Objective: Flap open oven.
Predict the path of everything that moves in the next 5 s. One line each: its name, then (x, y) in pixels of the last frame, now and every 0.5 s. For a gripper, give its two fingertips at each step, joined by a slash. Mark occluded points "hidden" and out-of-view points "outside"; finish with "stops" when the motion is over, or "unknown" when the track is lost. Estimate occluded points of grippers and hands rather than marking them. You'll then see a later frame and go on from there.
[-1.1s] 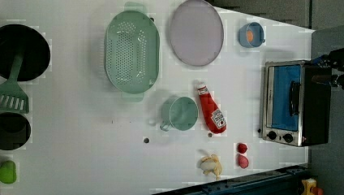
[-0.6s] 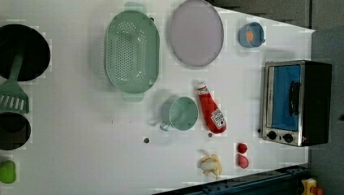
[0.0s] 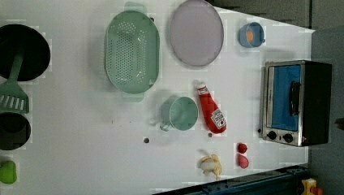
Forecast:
blue oven door with black handle: (286, 98) (286, 98) (286, 98) (286, 98) (286, 98) (286, 98) (286, 98) (285, 98) (277, 98) (267, 98) (255, 97)
black robot gripper: (336, 122)/(339, 126) (322, 122)/(324, 125) (322, 107)/(325, 109) (314, 106)/(317, 108) (307, 106)/(310, 108) (299, 103)/(302, 105) (294, 101)/(297, 103) (293, 100)/(296, 102) (279, 99)/(282, 100) (262, 97)/(265, 98) (244, 98)/(248, 100)

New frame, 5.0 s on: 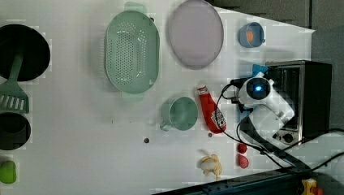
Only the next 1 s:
black robot gripper: (242, 99)/(246, 100) (240, 98)/(244, 100) (259, 92)/(264, 94)

